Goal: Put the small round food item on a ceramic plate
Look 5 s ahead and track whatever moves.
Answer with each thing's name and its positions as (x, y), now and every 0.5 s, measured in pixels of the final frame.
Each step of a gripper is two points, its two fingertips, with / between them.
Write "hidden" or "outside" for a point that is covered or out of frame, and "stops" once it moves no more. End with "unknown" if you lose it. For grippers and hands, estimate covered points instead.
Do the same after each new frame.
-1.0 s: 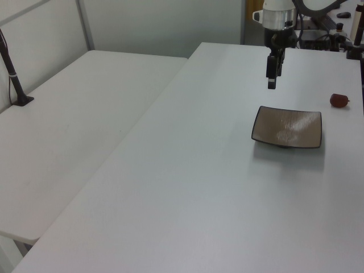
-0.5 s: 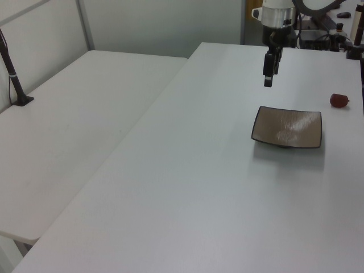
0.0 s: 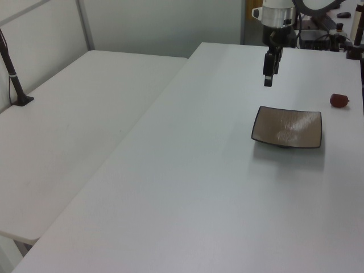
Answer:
small round reddish-brown food item: (340, 101) (340, 101) (340, 101) (340, 101) (340, 101) (340, 101) (340, 101) (340, 101) (338, 97) (334, 88) (316, 88)
gripper: (275, 76)/(270, 88) (279, 66)/(274, 79) (301, 60)/(298, 75) (317, 76)/(315, 90) (334, 84)/(332, 96) (336, 86)/(336, 98) (341, 91)/(342, 103) (342, 95)/(343, 106) (341, 99)/(341, 103) (340, 90)/(341, 92) (320, 91)/(320, 92)

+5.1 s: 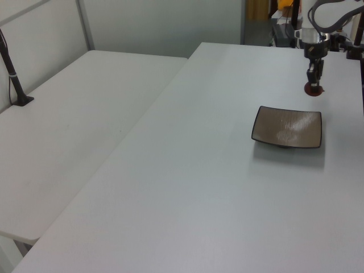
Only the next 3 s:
small round reddish-brown food item: (313, 89) (295, 101) (294, 128) (290, 130) stops
gripper: (318, 92)/(317, 94) (298, 104)/(297, 106) (296, 110)/(289, 119) (291, 95)/(282, 104) (276, 70)/(269, 79) (273, 83)/(267, 98) (268, 87)/(261, 101)

